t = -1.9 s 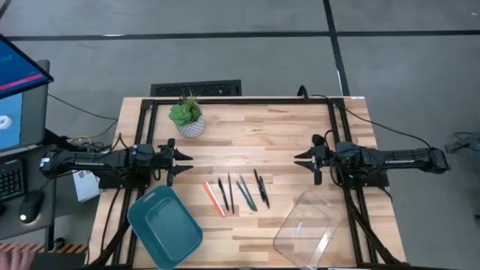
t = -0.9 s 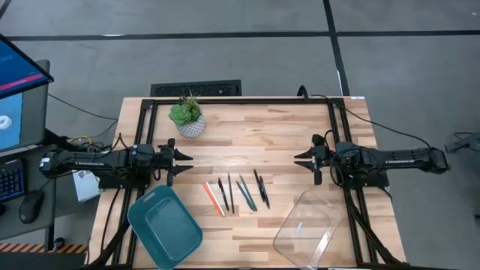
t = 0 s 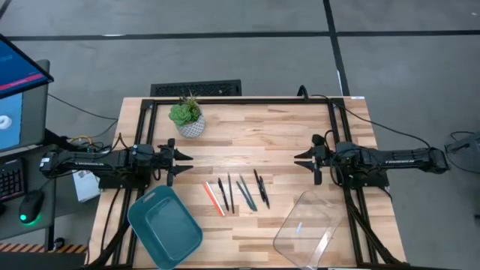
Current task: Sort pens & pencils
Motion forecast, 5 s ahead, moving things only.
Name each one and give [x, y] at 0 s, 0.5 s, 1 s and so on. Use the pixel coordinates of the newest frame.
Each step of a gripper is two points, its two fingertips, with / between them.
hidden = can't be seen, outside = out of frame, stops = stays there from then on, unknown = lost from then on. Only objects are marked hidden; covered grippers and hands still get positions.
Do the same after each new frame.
robot's right gripper: [294, 162]/[294, 157] [294, 162]/[294, 157] [294, 162]/[294, 157] [294, 162]/[294, 156] [294, 162]/[294, 156] [294, 162]/[294, 157] [294, 159]/[294, 153] [295, 147]/[296, 141] [296, 138]/[298, 133] [296, 134]/[298, 129] [296, 134]/[298, 129]

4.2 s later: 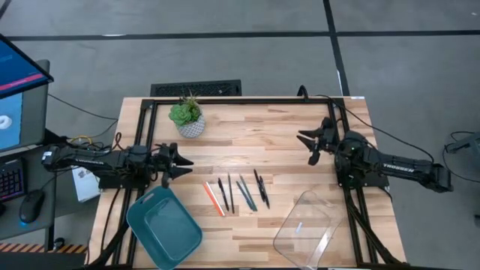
robot's left gripper: [194, 164]/[193, 170] [194, 156]/[194, 162] [192, 151]/[192, 156] [190, 145]/[190, 151] [188, 139]/[189, 145] [190, 130]/[192, 136] [201, 143]/[202, 149] [206, 142]/[208, 148] [211, 155]/[212, 161] stops
robot's right gripper: [296, 136]/[298, 131] [296, 134]/[298, 129] [297, 132]/[299, 127] [302, 128]/[304, 122] [293, 127]/[295, 121] [278, 128]/[279, 123] [266, 139]/[268, 134] [266, 141]/[269, 138] [257, 155]/[260, 151] [258, 163]/[262, 159] [258, 172]/[261, 167]

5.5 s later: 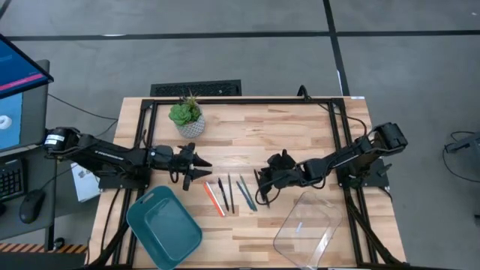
black pen: [265, 192] [265, 192] [265, 192] [265, 192] [266, 191] [267, 189] [268, 180] [269, 177] hidden hidden hidden
robot's right gripper: [258, 173]/[262, 170] [259, 183]/[263, 179] [262, 182]/[265, 178] [262, 186]/[265, 182] [261, 184]/[264, 181] [264, 180]/[268, 177] [267, 172]/[271, 169] [270, 165]/[274, 162] [273, 162]/[278, 159] stops

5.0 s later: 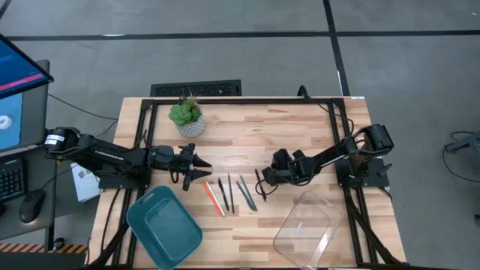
black pen: hidden hidden hidden hidden hidden hidden [259, 164] [253, 164] [248, 173] [248, 188] [261, 204]
robot's right gripper: [273, 162]/[278, 159] [274, 161]/[276, 160] [274, 161]/[276, 160] [274, 161]/[276, 160] [274, 161]/[276, 160] [269, 160]/[271, 158] [257, 154]/[259, 153] [251, 154]/[253, 152] [241, 162]/[242, 159] [241, 184]/[242, 180] [252, 203]/[253, 199]

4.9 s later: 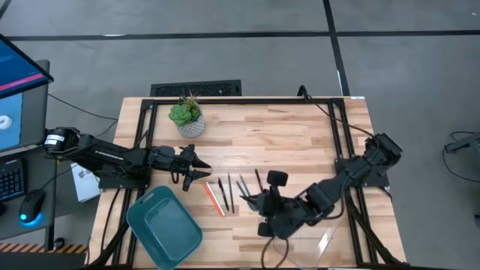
black pen: [257, 202] [279, 211] [301, 219] [312, 211] [320, 218] [317, 216] stops
robot's right gripper: [250, 201]/[250, 197] [271, 211]/[272, 207] [292, 219]/[293, 215] [303, 206]/[305, 203] [311, 217]/[312, 213] [308, 212]/[310, 209] [310, 211]/[312, 208] stops

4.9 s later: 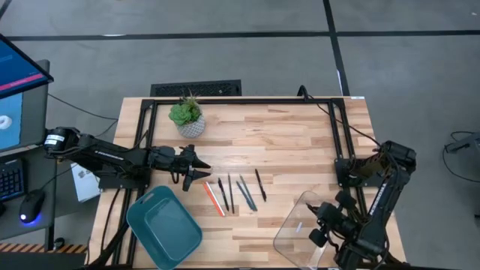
robot's right gripper: [312, 209]/[314, 207] [314, 204]/[316, 202] [305, 211]/[306, 208] [306, 218]/[307, 215] [304, 219]/[305, 216] [304, 220]/[304, 217] [304, 223]/[306, 218] [300, 224]/[303, 215] [292, 200]/[296, 193] [281, 190]/[285, 184] [265, 170]/[270, 166]

